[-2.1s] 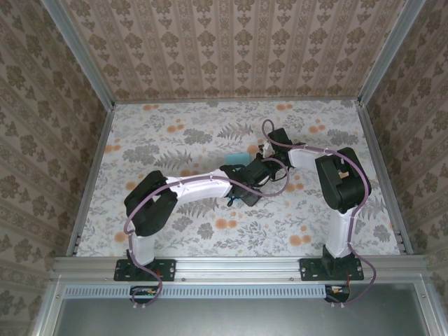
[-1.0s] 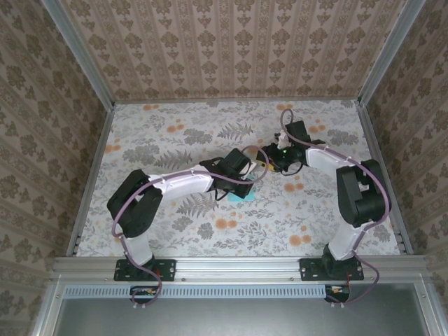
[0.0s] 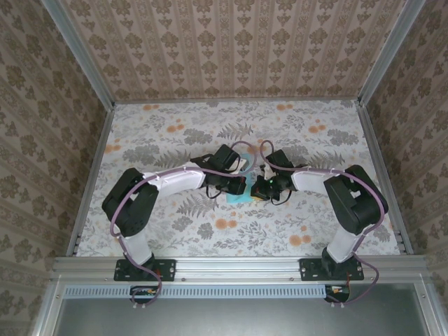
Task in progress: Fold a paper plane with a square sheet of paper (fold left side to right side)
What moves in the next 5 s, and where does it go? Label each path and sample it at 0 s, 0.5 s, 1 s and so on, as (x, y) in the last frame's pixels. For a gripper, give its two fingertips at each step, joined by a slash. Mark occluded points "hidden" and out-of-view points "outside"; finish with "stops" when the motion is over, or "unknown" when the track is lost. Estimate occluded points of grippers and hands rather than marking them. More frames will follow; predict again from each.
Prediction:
robot's left gripper: (242, 190)/(242, 190) (241, 188)/(241, 188) (240, 188)/(240, 188) (237, 187)/(237, 187) (233, 187)/(233, 187) (232, 184)/(232, 184) stops

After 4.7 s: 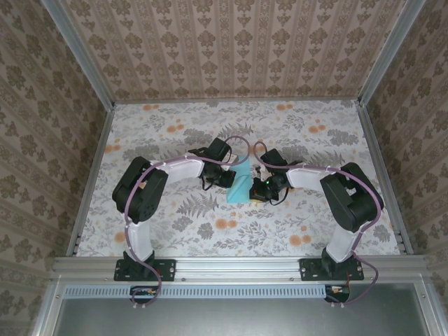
robot's right gripper: (251, 199)/(251, 199) (251, 199)/(251, 199) (251, 199)/(251, 199) (251, 199)/(251, 199) (251, 199)/(251, 199) (251, 199)/(251, 199) (251, 199)/(251, 199) (246, 182)/(246, 182) (238, 179)/(238, 179) (240, 182)/(240, 183) (243, 186)/(243, 186)

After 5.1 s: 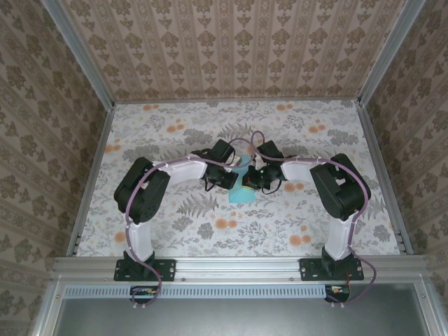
robot's left gripper: (231, 184)/(231, 184) (228, 173)/(233, 174) (238, 193)/(241, 193) (235, 200)/(238, 200) (234, 201)/(237, 201) (230, 206)/(231, 207) (232, 197)/(234, 197) (231, 201)/(233, 201) stops
robot's right gripper: (243, 186)/(243, 186) (243, 186)/(243, 186) (243, 186)/(243, 186) (243, 186)/(243, 186) (243, 186)/(243, 186) (243, 186)/(244, 186) (243, 186)/(244, 186) (243, 186)/(244, 186) (239, 188)/(239, 188) (237, 194)/(237, 194) (239, 193)/(239, 193)

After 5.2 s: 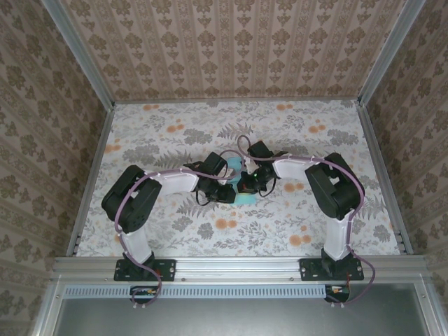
robot's left gripper: (230, 201)/(232, 201) (230, 201)/(232, 201) (230, 201)/(233, 201) (230, 201)/(233, 201) (234, 196)/(237, 196) (237, 196)/(239, 196) (231, 201)/(234, 201) (221, 194)/(226, 194) (225, 181)/(234, 180) (233, 180)/(233, 180) (229, 178)/(229, 178)
robot's right gripper: (240, 192)/(240, 192) (248, 184)/(248, 184) (256, 178)/(256, 178) (245, 182)/(245, 182) (245, 187)/(245, 187) (245, 187)/(245, 187) (245, 187)/(245, 187) (244, 183)/(247, 184) (254, 175)/(267, 179) (251, 178)/(265, 184) (239, 179)/(248, 184)

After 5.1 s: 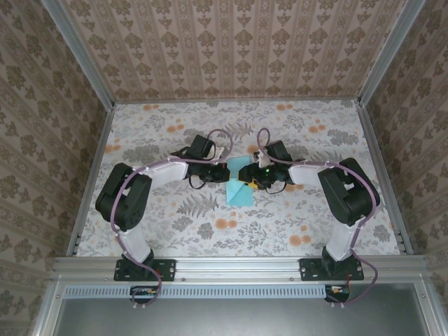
turquoise folded paper: (239, 181) (238, 159) (237, 131) (232, 118) (230, 121) (227, 139) (216, 169) (219, 180) (226, 184) (230, 183) (230, 183)
robot's left gripper: (229, 178)/(229, 178) (214, 166)/(224, 164) (204, 141)/(215, 137) (222, 136)/(227, 134) (223, 133)/(225, 133) (227, 146)/(227, 146) (213, 172)/(213, 172) (219, 183)/(219, 183) (231, 188)/(235, 188) (232, 186)/(246, 187) (210, 179)/(220, 176)
robot's right gripper: (238, 179)/(246, 183) (241, 174)/(241, 174) (246, 127)/(246, 127) (236, 123)/(236, 123) (236, 124)/(236, 124) (264, 123)/(273, 125) (302, 144)/(328, 151) (310, 148)/(337, 155) (307, 150)/(333, 157) (292, 156)/(315, 162) (254, 168)/(262, 169)

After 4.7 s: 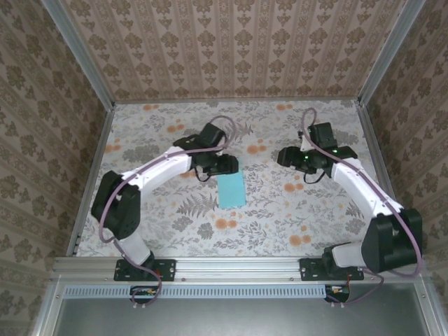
robot's left gripper: (223, 172)/(235, 171) (211, 181)/(221, 177) (212, 184)/(223, 180) (216, 189)/(227, 185) (218, 190)/(228, 185) (217, 190)/(227, 185) (218, 195)/(228, 191) stops
robot's right gripper: (279, 160)/(293, 164) (238, 163)/(245, 164) (232, 164)/(238, 165) (234, 167)/(239, 167) (234, 167)/(239, 167) (234, 167)/(240, 168) (234, 167)/(240, 167) (234, 167)/(240, 167) (234, 167)/(240, 167) (237, 165)/(244, 166) (236, 184)/(241, 185)

